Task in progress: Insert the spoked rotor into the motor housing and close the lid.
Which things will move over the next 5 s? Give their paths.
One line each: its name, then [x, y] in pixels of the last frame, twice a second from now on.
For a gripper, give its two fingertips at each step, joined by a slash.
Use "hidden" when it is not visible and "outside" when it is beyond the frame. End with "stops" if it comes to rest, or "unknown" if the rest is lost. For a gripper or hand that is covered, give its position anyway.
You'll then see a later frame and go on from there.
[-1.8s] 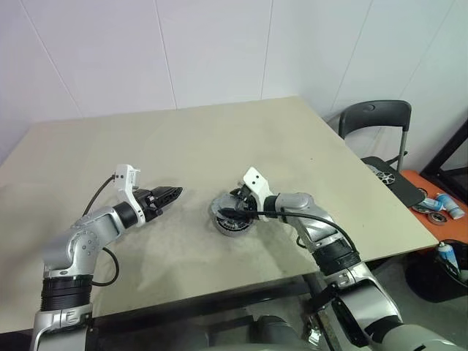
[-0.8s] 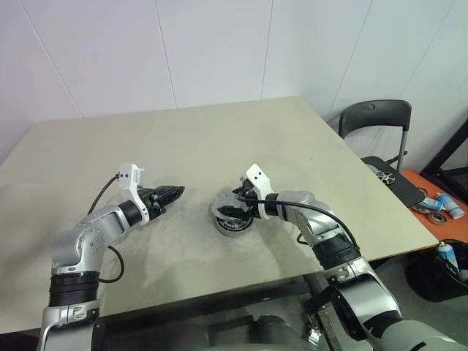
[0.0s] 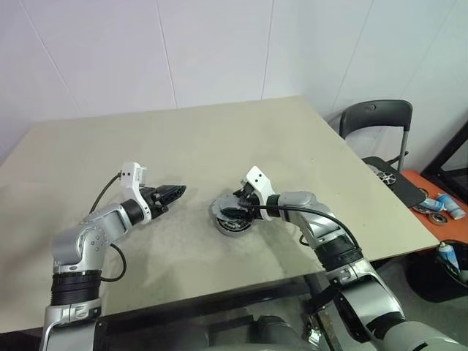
grey round lid: [230, 208] [238, 211] [241, 200] [247, 207] [253, 214] [258, 215] [263, 215] [262, 225] [259, 222] [263, 214] [265, 210]
round motor housing: [234, 219] [239, 224] [245, 218] [249, 220] [253, 223] [257, 223] stops
right gripper: [220, 211]/[233, 193] [230, 215]/[241, 197] [232, 203]/[244, 184] [238, 211]/[248, 192] [245, 220]/[253, 199] [250, 221]/[259, 200] [255, 219]/[265, 200] [255, 231]/[263, 209] [251, 226]/[259, 205] [254, 220]/[264, 201] [258, 220]/[268, 201]

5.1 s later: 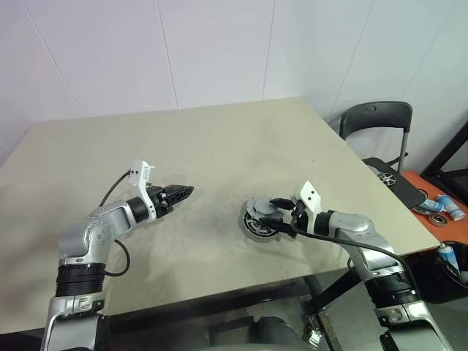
grey round lid: [265, 209] [265, 209] [266, 209] [266, 207] [266, 205] [266, 205] [267, 218] [269, 224] [270, 226] [270, 226] [265, 226]
round motor housing: [260, 224] [261, 224] [262, 224] [262, 224] [262, 223] [262, 222] [265, 227] [268, 229] [269, 230] [269, 230] [264, 230]
left gripper: [194, 187]/[192, 189] [197, 184]/[196, 186] [200, 182]/[199, 185] [202, 182]/[201, 185] [203, 183]/[201, 186] [203, 184]/[202, 187] [203, 186]/[201, 188] [203, 186]/[202, 189] [205, 185]/[204, 188] [210, 187]/[208, 190] [215, 184]/[214, 187]
right gripper: [259, 220]/[269, 201] [254, 211]/[268, 192] [253, 208]/[269, 190] [256, 210]/[271, 194] [255, 208]/[269, 193] [254, 208]/[268, 192] [258, 222]/[269, 203] [260, 228]/[270, 208] [261, 232]/[271, 210] [260, 234]/[269, 211] [255, 232]/[265, 210]

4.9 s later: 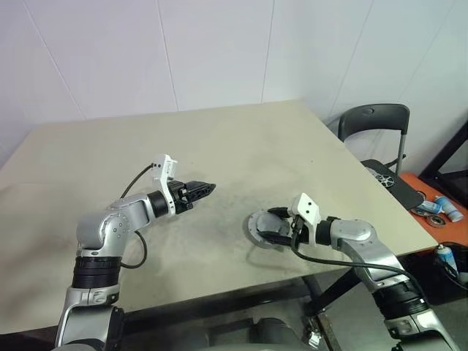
grey round lid: [268, 226] [252, 224] [237, 221] [231, 218] [240, 218] [248, 222] [249, 222] [250, 219] [251, 219] stops
round motor housing: [267, 230] [252, 227] [236, 225] [231, 223] [240, 224] [247, 226] [248, 226] [248, 225] stops
left gripper: [216, 184]/[214, 187] [214, 184]/[213, 187] [217, 184]/[215, 187] [219, 184]/[217, 187] [221, 185]/[219, 188] [222, 188]/[220, 191] [222, 189]/[221, 192] [225, 186]/[223, 189] [226, 185]/[224, 188] [226, 185]/[224, 188] [233, 194]/[231, 196]
right gripper: [258, 233]/[268, 211] [243, 229]/[252, 208] [227, 227]/[236, 206] [221, 224]/[230, 203] [231, 225]/[239, 203] [239, 229]/[247, 207] [239, 229]/[248, 207] [240, 224]/[250, 204] [242, 224]/[252, 204] stops

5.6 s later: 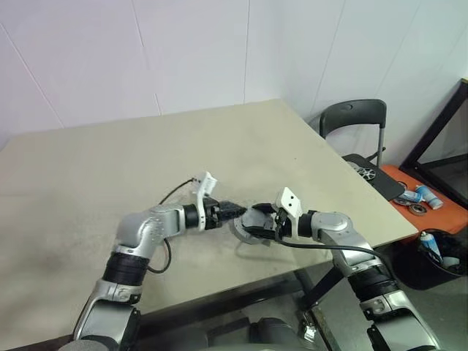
grey round lid: [252, 222] [253, 223] [254, 223] [256, 223] [257, 223] [256, 223] [253, 223] [248, 222] [243, 219] [230, 194] [216, 168]
round motor housing: [252, 227] [253, 228] [254, 228] [255, 228] [256, 228] [255, 228] [252, 228] [247, 227] [242, 224] [229, 199] [216, 174]
left gripper: [247, 209]/[245, 211] [255, 218]/[253, 220] [258, 218]/[256, 220] [259, 218]/[257, 220] [259, 219]/[257, 220] [258, 219]/[256, 221] [255, 219]/[253, 221] [219, 190]/[217, 192] [200, 175]/[197, 178] [177, 163]/[175, 168] [154, 151]/[152, 158]
right gripper: [244, 229]/[252, 207] [244, 229]/[253, 208] [251, 224]/[261, 204] [266, 209]/[278, 194] [276, 216]/[285, 211] [263, 225]/[266, 230] [252, 221]/[255, 229] [250, 216]/[254, 226] [246, 212]/[249, 224] [234, 186]/[237, 201] [222, 160]/[224, 177]

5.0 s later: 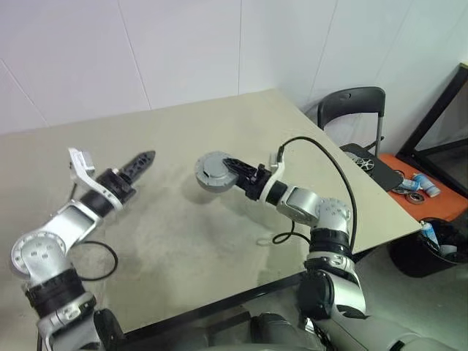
grey round lid: [216, 168] [210, 164] [209, 164] [211, 164] [213, 162] [214, 156] [211, 163] [210, 164] [169, 152] [121, 176] [108, 198]
round motor housing: [216, 174] [210, 170] [209, 170] [211, 170] [213, 168] [214, 162] [211, 168] [210, 169] [169, 157] [122, 179] [110, 202]
left gripper: [154, 151]/[152, 158] [189, 159]/[184, 172] [206, 163]/[201, 177] [212, 162]/[206, 176] [218, 158]/[213, 171] [219, 148]/[214, 162] [213, 148]/[209, 164] [212, 149]/[208, 164] [168, 137]/[166, 152] [123, 162]/[123, 175] [112, 184]/[113, 197]
right gripper: [222, 160]/[224, 177] [215, 154]/[218, 172] [214, 155]/[217, 172] [216, 154]/[219, 172] [218, 153]/[221, 170] [220, 150]/[223, 167] [211, 160]/[218, 178] [210, 162]/[217, 180] [234, 154]/[237, 172] [229, 157]/[233, 174] [226, 165]/[231, 180]

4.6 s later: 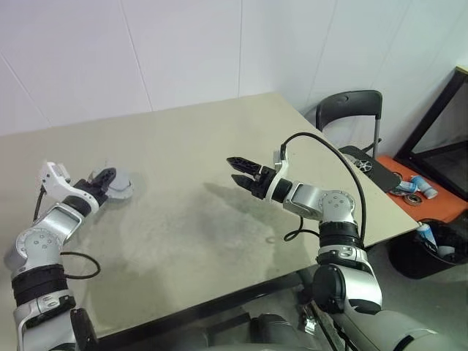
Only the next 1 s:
grey round lid: [111, 182] [107, 202] [90, 214]
round motor housing: [113, 186] [109, 205] [92, 219]
left gripper: [114, 169]/[115, 182] [112, 188]/[113, 201] [67, 214]/[67, 221]
right gripper: [227, 159]/[231, 175] [225, 167]/[231, 181] [223, 168]/[230, 183]

